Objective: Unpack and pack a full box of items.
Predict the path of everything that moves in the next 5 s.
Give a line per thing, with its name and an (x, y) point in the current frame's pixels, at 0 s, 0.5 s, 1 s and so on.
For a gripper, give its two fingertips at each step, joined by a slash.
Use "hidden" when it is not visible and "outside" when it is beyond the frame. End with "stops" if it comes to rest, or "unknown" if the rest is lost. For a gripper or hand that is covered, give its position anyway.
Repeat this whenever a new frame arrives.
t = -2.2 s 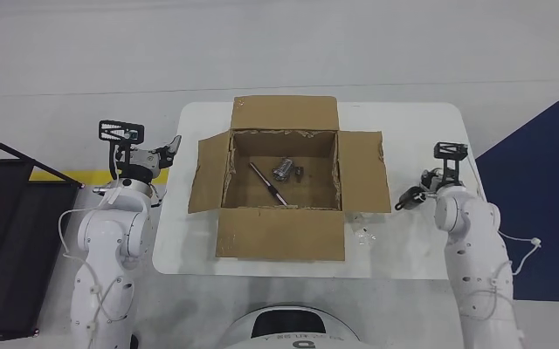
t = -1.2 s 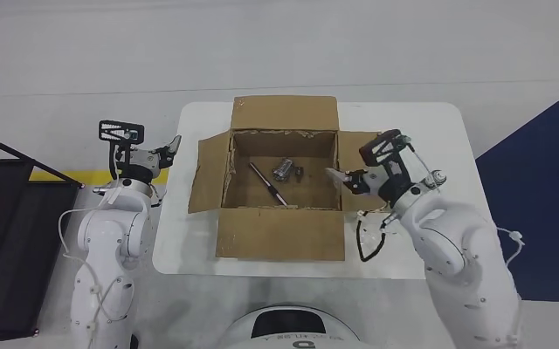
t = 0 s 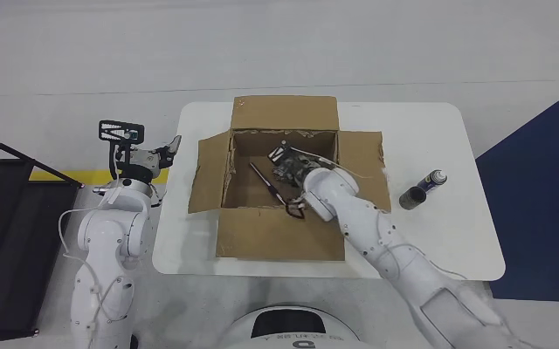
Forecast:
small metal fitting: hidden hidden hidden (359, 150) (452, 161) (450, 203) (438, 205) (435, 206) (435, 206) hidden hidden
robot's right gripper: (288, 174)/(305, 159) (294, 173)/(307, 160) (296, 160)/(296, 160) (335, 132)/(336, 131) (490, 161)/(491, 161) (452, 201)/(453, 202) (443, 201)/(444, 201) (433, 198)/(456, 201) (426, 161)/(452, 159) (309, 178)/(338, 153) (294, 200)/(330, 160)

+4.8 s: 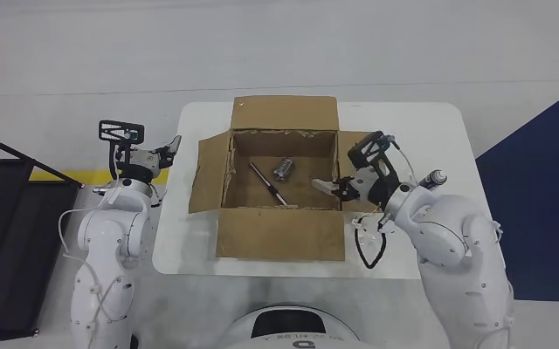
silver metal cylinder: (283, 169) hidden hidden hidden hidden (287, 157) (365, 152) (477, 183) (477, 193) (462, 216) (442, 222)
robot's right gripper: (310, 183)/(351, 148) (259, 206)/(289, 166) (258, 185)/(291, 151) (261, 182)/(292, 150) (270, 174)/(285, 158) (260, 170)/(277, 151) (354, 141)/(385, 128) (472, 172)/(506, 177) (469, 182)/(497, 189) (454, 207)/(482, 210) (433, 215)/(458, 213)

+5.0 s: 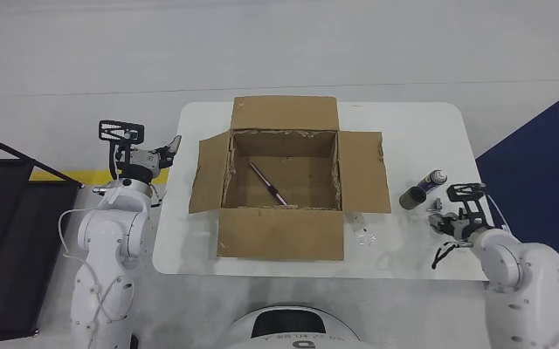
robot's right gripper: (433, 215)/(458, 213) (424, 215)/(448, 212) (423, 215)/(448, 212) (423, 215)/(448, 212) (423, 215)/(448, 212) (422, 215)/(448, 212) (410, 219)/(459, 212) (430, 218)/(472, 214) (445, 216)/(488, 214) (360, 196)/(389, 160) (349, 198)/(376, 156)

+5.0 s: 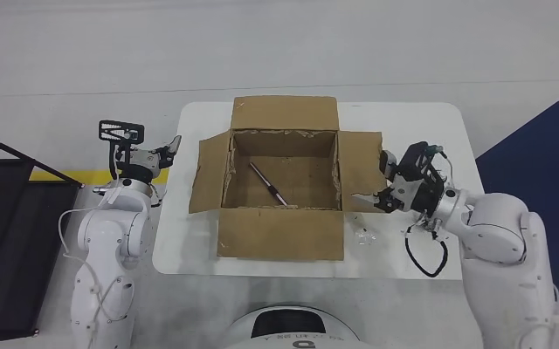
metal rod with black band: (269, 185) (269, 185) (269, 185) (269, 185) (269, 185) (268, 184) (270, 179) (273, 172) (279, 155) (298, 142) (346, 138)
robot's right gripper: (349, 198)/(376, 156) (297, 182)/(326, 141) (276, 187)/(301, 144) (259, 188)/(280, 159) (263, 195)/(277, 180) (272, 192)/(277, 187) (272, 183)/(273, 182) (275, 175)/(276, 174) (276, 156)/(277, 156) (294, 143)/(294, 142) (346, 141)/(346, 141)

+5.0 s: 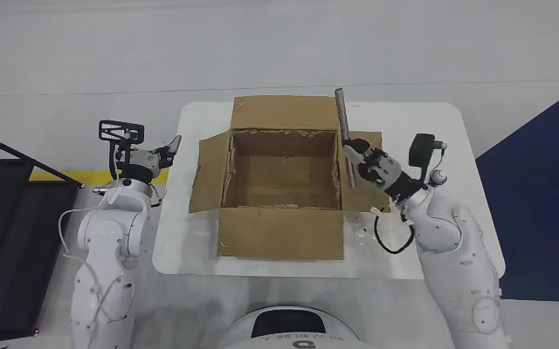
metal rod with black band: (346, 138) (408, 171) (421, 190) (409, 197) (396, 204) (395, 213) (398, 215) (396, 216) (393, 216) stops
robot's right gripper: (346, 141)/(346, 141) (408, 172)/(408, 172) (421, 190)/(421, 191) (407, 191)/(407, 191) (396, 201)/(396, 201) (398, 212)/(398, 212) (399, 214)/(400, 214) (396, 210)/(410, 217) (392, 199)/(426, 208) (388, 200)/(433, 213) (386, 204)/(434, 214)

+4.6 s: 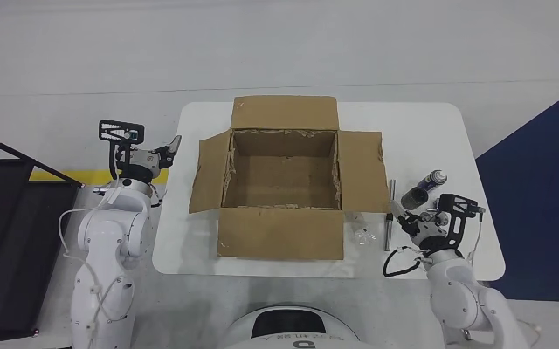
metal rod with black band: (390, 216) (390, 216) (390, 216) (390, 216) (390, 216) (395, 219) (400, 224) (405, 229) (431, 226) (446, 224) (446, 224)
robot's right gripper: (388, 200)/(433, 213) (382, 207)/(431, 215) (387, 208)/(409, 212) (384, 210)/(404, 214) (387, 209)/(403, 214) (396, 210)/(397, 211) (393, 212)/(394, 212) (403, 219)/(403, 220) (427, 219)/(427, 219) (441, 213)/(441, 213) (441, 212)/(441, 213)

